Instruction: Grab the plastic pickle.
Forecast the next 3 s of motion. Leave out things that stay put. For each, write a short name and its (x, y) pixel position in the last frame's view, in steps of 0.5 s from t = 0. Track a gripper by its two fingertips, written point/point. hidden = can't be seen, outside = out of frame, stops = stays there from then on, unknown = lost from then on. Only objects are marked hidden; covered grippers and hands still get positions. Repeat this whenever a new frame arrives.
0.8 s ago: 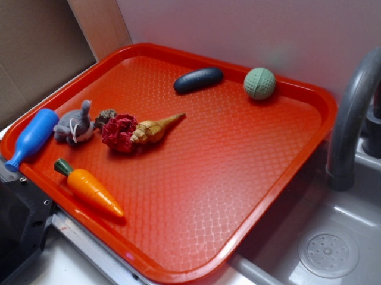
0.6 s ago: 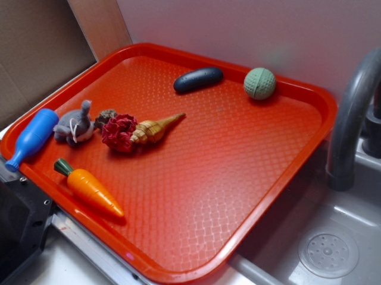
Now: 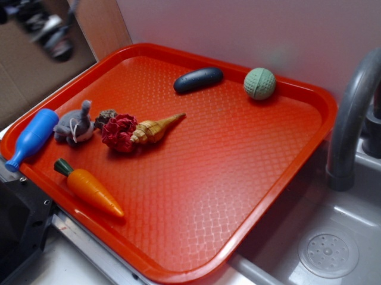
dark green plastic pickle: (198, 80) (198, 80) (198, 80) (196, 77) (195, 79) (164, 71) (124, 54)
orange plastic carrot: (90, 189) (90, 189) (90, 189) (93, 189) (97, 185) (92, 188) (85, 193)
tan spiral seashell: (154, 129) (154, 129) (154, 129) (157, 129) (157, 129) (141, 147) (124, 164)
red crumpled paper: (120, 133) (120, 133) (120, 133) (123, 133) (123, 132) (112, 141) (100, 149)
robot's right gripper: (31, 22)/(53, 42) (139, 39)/(162, 55) (170, 54)/(194, 69) (186, 71)/(208, 87) (193, 78)/(209, 92) (179, 84)/(193, 97) (140, 48)/(152, 54)

